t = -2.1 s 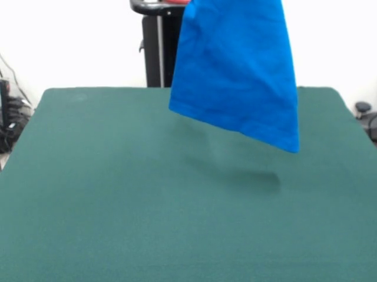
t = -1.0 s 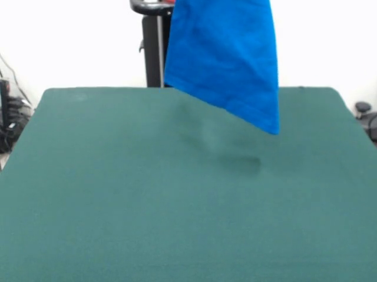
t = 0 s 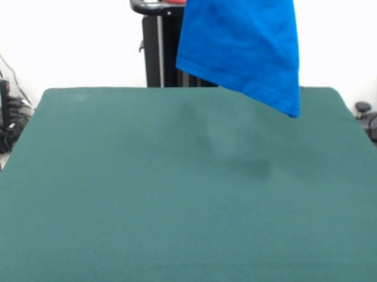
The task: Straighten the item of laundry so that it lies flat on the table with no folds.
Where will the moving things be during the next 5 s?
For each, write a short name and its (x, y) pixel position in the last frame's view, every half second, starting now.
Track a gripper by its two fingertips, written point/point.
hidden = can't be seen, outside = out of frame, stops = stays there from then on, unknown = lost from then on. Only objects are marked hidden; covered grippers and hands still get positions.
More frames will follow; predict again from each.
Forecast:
blue cloth: (242, 47) (247, 46) (247, 49) (248, 52) (253, 56) (254, 59) (256, 63) (260, 66) (271, 69) (265, 82) (252, 101)
gripper: outside outside outside outside outside outside outside outside outside outside (261, 12)/(261, 12)

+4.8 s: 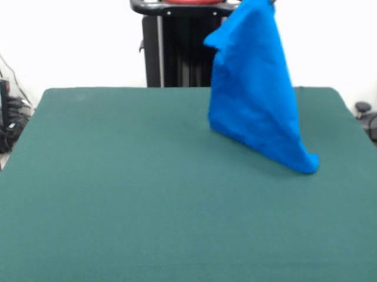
blue cloth: (256, 95) (246, 109) (246, 116) (242, 120) (237, 119) (233, 119) (233, 121) (233, 123) (232, 125) (231, 128) (229, 131)
gripper: outside (257, 29)/(257, 29) (248, 49)/(248, 49) (227, 63)/(227, 63) (213, 64)/(213, 64) (207, 65)/(207, 65) (210, 68)/(210, 68) (212, 69)/(212, 69) (210, 70)/(210, 70) (209, 75)/(209, 75) (208, 79)/(208, 79)

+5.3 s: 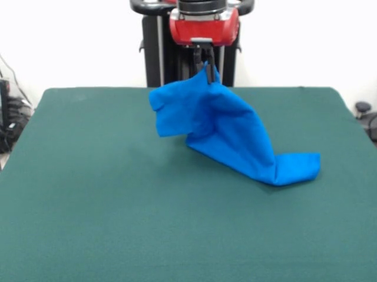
blue cloth: (228, 133) (226, 135) (225, 138) (223, 143) (221, 146) (219, 147) (218, 148) (215, 148) (213, 146) stops
gripper: (207, 81)/(207, 81) (205, 83)/(205, 83) (203, 84)/(203, 84) (198, 94)/(198, 94) (185, 105)/(185, 105) (179, 110)/(179, 110) (178, 110)/(178, 110) (174, 111)/(174, 111) (169, 111)/(169, 111) stops

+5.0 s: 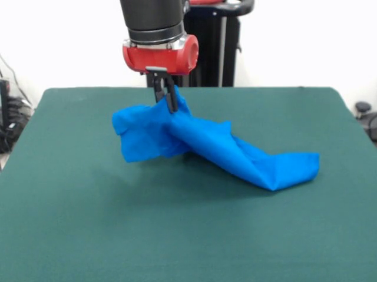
blue cloth: (211, 146) (212, 146) (212, 146) (211, 147) (208, 150) (199, 170) (197, 173) stops
gripper: (168, 111)/(168, 111) (169, 111)/(169, 111) (170, 111)/(170, 111) (170, 112)/(170, 112) (169, 112)/(169, 112) (178, 114)/(154, 112) (176, 115)/(153, 112) (186, 104)/(160, 102) (215, 90)/(185, 88) (210, 101)/(182, 98) (195, 100)/(169, 96)

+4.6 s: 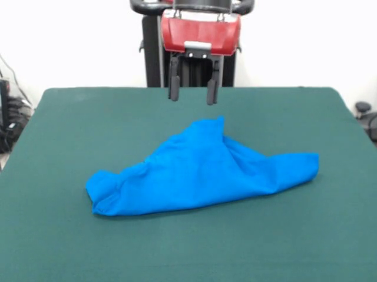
gripper: (209, 102)/(181, 99) (195, 100)/(168, 96) (198, 97)/(172, 92) (201, 98)/(175, 92) (202, 107)/(177, 102) (213, 110)/(189, 104) (221, 107)/(198, 101) (218, 114)/(196, 108) (228, 120)/(206, 114) (236, 122)/(214, 116) (234, 127)/(211, 120)

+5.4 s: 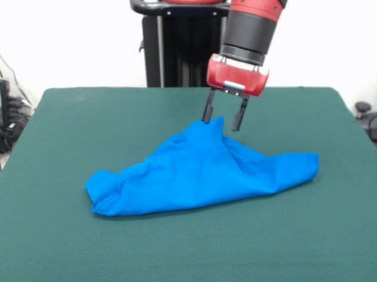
gripper: (231, 130)/(209, 123) (227, 130)/(206, 124) (225, 132)/(205, 126) (224, 131)/(204, 125) (222, 136)/(202, 129) (219, 139)/(200, 132) (216, 139)/(196, 132) (215, 141)/(196, 134) (222, 142)/(202, 135) (221, 141)/(202, 134) (219, 145)/(200, 137)

